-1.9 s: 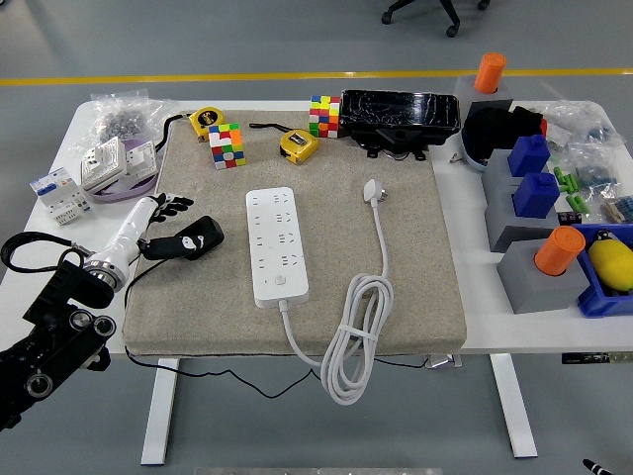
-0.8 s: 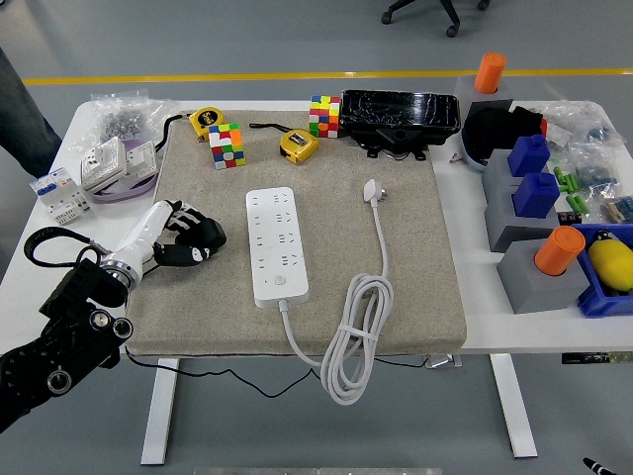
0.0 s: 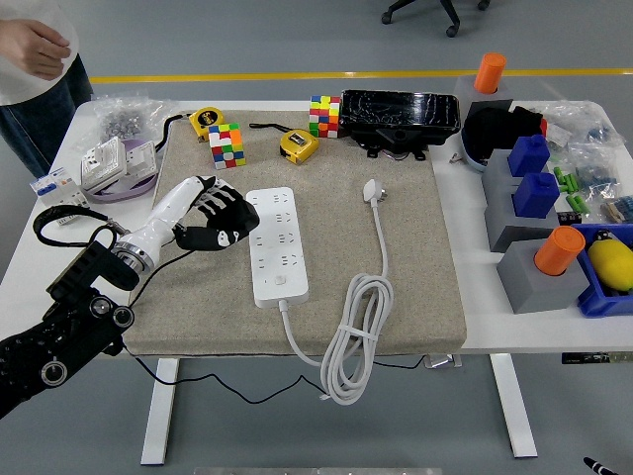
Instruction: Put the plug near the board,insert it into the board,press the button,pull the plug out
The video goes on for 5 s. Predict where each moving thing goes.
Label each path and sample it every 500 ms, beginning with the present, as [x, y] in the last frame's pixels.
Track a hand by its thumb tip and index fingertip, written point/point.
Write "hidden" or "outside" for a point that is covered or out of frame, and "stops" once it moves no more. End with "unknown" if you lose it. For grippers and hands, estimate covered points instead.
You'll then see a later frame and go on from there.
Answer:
black power adapter plug: [234, 222] [240, 228] [242, 234] [241, 238] [239, 240] [237, 241] [237, 242] [237, 242] [239, 235] [241, 235] [245, 236]
left robot hand: [245, 233]/[244, 212] [252, 239]/[251, 217] [254, 247]/[253, 220] [254, 251]/[254, 222] [252, 252]/[255, 221] [252, 249]/[255, 206] [237, 247]/[232, 203] [248, 256]/[240, 227] [264, 253]/[253, 222] [280, 249]/[269, 216] [291, 249]/[282, 216]
human hand (person's right) on the left: [69, 44]/[70, 53] [235, 155]/[252, 167] [251, 167]/[266, 183] [257, 172]/[272, 190] [258, 167]/[271, 190] [258, 163]/[271, 190] [257, 170]/[271, 190] stops

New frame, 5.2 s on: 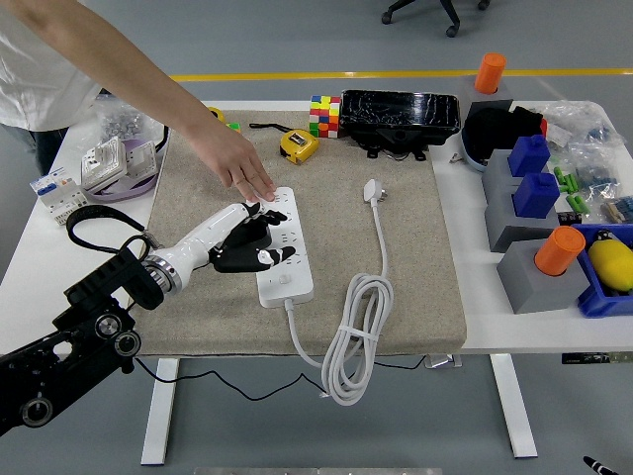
left robot hand: [295, 249]/[287, 218] [303, 248]/[295, 218] [294, 229]/[287, 202] [282, 261]/[278, 231] [262, 297]/[275, 256] [265, 305]/[283, 267] [268, 307]/[286, 272] [268, 310]/[286, 276] [269, 311]/[286, 278] [271, 302]/[287, 274] [287, 278]/[294, 253]

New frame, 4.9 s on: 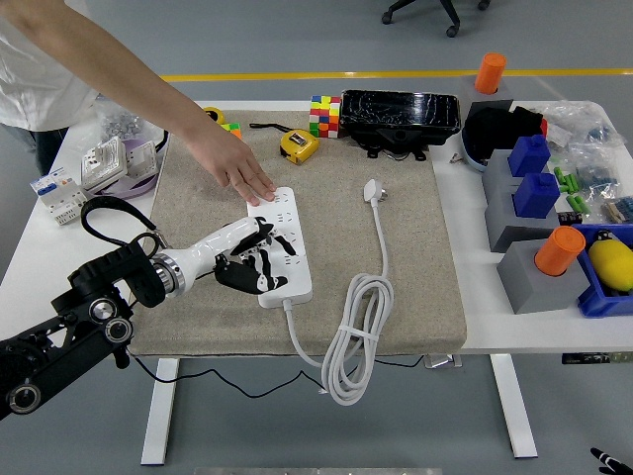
left robot hand: [287, 280]/[295, 254] [290, 268]/[290, 245] [287, 296]/[295, 275] [277, 303]/[291, 274] [274, 306]/[289, 276] [271, 310]/[288, 279] [282, 283]/[295, 254] [281, 219]/[276, 193] [264, 241]/[256, 200] [264, 252]/[255, 215] [266, 244]/[256, 214]
right robot hand: [599, 469]/[590, 449] [598, 473]/[590, 454] [598, 473]/[590, 453] [598, 471]/[590, 451] [600, 466]/[591, 447] [599, 466]/[590, 447] [599, 468]/[591, 448] [598, 473]/[587, 456] stops

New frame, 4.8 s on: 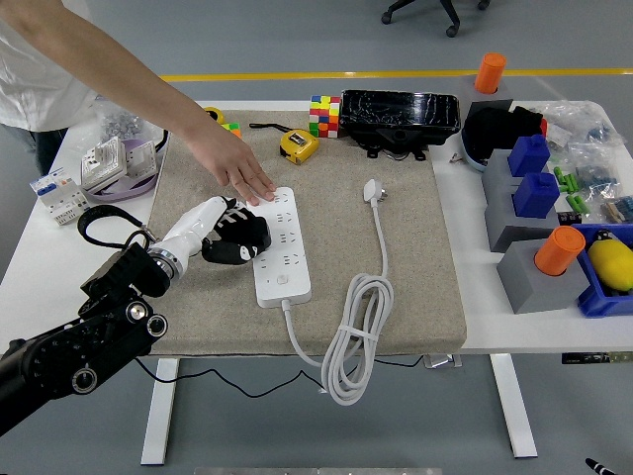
black power adapter plug: [246, 236] [248, 227] [213, 222] [206, 237] stops
left robot hand: [264, 249]/[255, 218] [268, 237]/[257, 208] [232, 231]/[220, 202] [225, 244]/[219, 221] [232, 219]/[205, 165] [194, 181]/[170, 150] [167, 160]/[144, 139] [149, 155]/[129, 137] [142, 151]/[123, 135] [137, 144]/[119, 127] [137, 142]/[120, 126]
human hand (person's right) on the left: [258, 171]/[275, 189] [258, 171]/[276, 189] [257, 164]/[273, 184] [43, 56]/[42, 65] outside outside outside outside outside outside outside
human hand (person's left) on the right: outside outside outside [131, 22]/[136, 28] [158, 33]/[164, 43] outside outside outside outside outside outside

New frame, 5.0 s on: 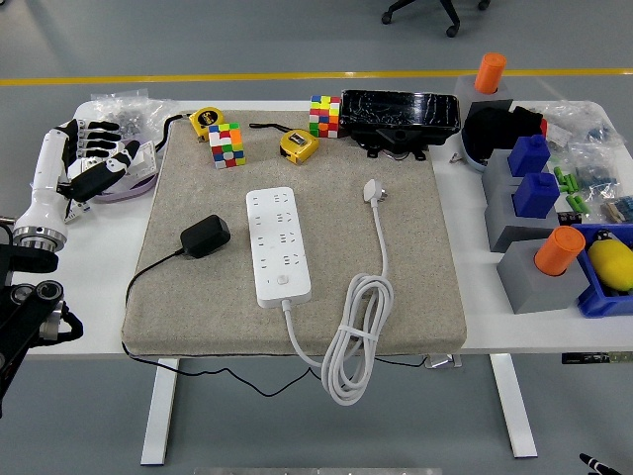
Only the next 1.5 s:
left robot hand: [137, 142]/[120, 126] [135, 138]/[115, 122] [145, 140]/[127, 123] [154, 142]/[136, 125]
right robot hand: [593, 473]/[580, 455] [599, 473]/[587, 459] [603, 473]/[590, 460] [605, 473]/[592, 460]

